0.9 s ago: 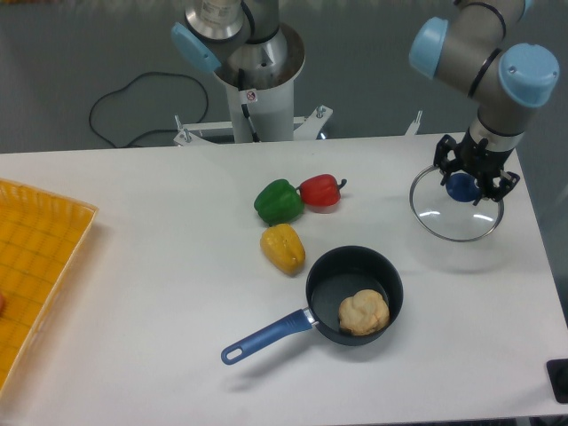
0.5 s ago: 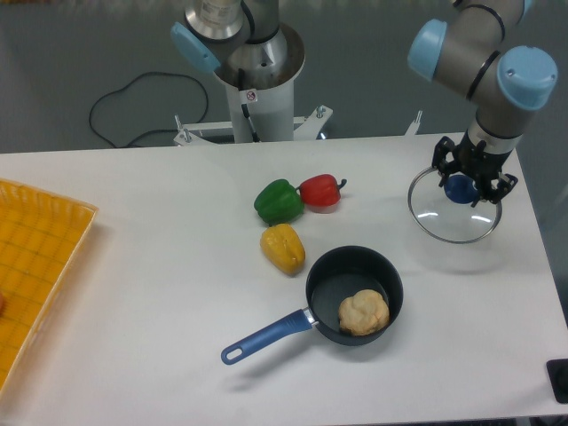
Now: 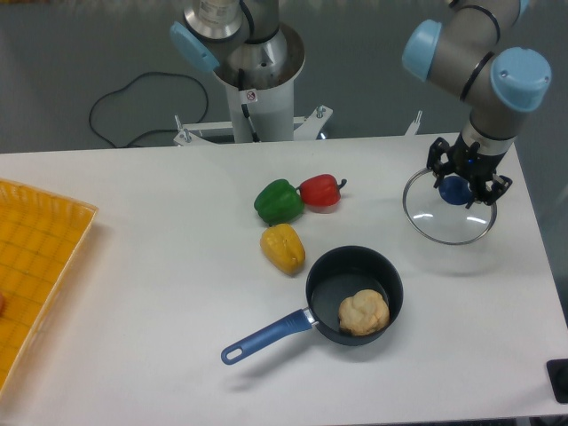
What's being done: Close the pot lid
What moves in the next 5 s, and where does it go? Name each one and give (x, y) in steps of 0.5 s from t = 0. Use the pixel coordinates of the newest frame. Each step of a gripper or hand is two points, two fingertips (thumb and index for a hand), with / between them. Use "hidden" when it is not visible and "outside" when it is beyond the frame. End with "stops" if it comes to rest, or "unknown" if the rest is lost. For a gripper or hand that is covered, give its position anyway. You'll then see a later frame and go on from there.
glass lid with blue knob: (450, 206) (438, 211) (414, 228) (392, 244) (375, 260) (361, 272) (355, 280) (352, 283) (351, 285) stops
gripper: (463, 203)/(442, 190) (452, 208)/(431, 194) (427, 225)/(405, 211) (402, 240)/(381, 226) (387, 257)/(365, 243) (375, 267)/(352, 253) (366, 276)/(344, 263) (364, 279)/(342, 265) (363, 280)/(340, 267) stops

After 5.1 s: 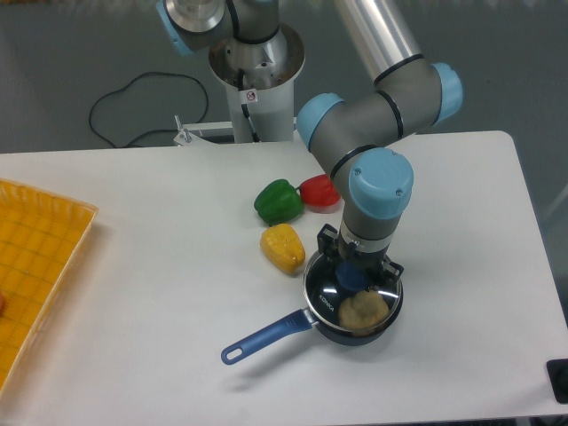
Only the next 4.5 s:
glass lid with blue knob: (352, 289) (353, 290) (353, 291) (355, 294) (355, 294) (355, 294) (355, 294) (355, 294) (355, 294) (334, 304)
dark saucepan with blue handle: (338, 302) (338, 302) (338, 302) (339, 304) (339, 304) (339, 304) (339, 304) (339, 304) (339, 304) (318, 315)
beige bread roll: (364, 312) (364, 312) (364, 312) (364, 312) (364, 312) (364, 312) (364, 312) (364, 312) (364, 312) (344, 325)
human hand: outside outside outside outside outside outside outside outside (261, 383)/(249, 355) (234, 380)/(230, 353)
gripper: (364, 284)/(342, 271) (364, 285)/(342, 272) (365, 286)/(343, 273) (368, 289)/(346, 276) (368, 290)/(346, 276) (367, 289)/(345, 275) (370, 290)/(342, 273) (374, 292)/(339, 270) (376, 282)/(332, 256) (366, 244)/(320, 219)

